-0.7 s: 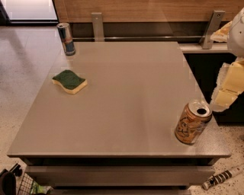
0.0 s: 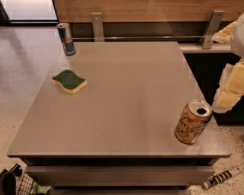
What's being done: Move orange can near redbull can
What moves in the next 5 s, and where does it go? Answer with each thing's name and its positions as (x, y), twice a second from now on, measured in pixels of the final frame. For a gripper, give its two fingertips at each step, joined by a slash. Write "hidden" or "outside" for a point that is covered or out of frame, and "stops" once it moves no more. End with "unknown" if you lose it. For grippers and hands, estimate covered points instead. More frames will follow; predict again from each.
orange can: (193, 122) (193, 122) (193, 122) (193, 122) (193, 122) (193, 122) (193, 122) (193, 122) (193, 121) (192, 118) (191, 117)
robot gripper: (213, 38)/(215, 110) (221, 48)/(223, 121) (230, 59)/(231, 133) (234, 67)/(234, 141) (232, 70)/(225, 143) (226, 78)/(217, 147) (215, 83)/(208, 146) (205, 89)/(198, 145) (198, 98)/(189, 137) (195, 105)/(182, 127) (193, 104)/(181, 125)

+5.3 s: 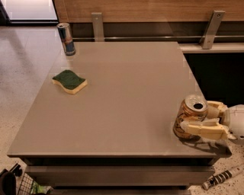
orange can: (190, 117) (180, 92) (164, 67) (146, 49) (128, 42) (111, 35) (102, 37) (97, 43) (92, 49) stops
robot gripper: (193, 104)/(181, 125) (180, 81)/(171, 98) (163, 58)/(155, 72) (143, 41)/(137, 53) (126, 35)/(120, 46) (109, 29)/(103, 39) (100, 31)/(94, 40) (95, 37)/(89, 46) (90, 43)/(84, 52) stops

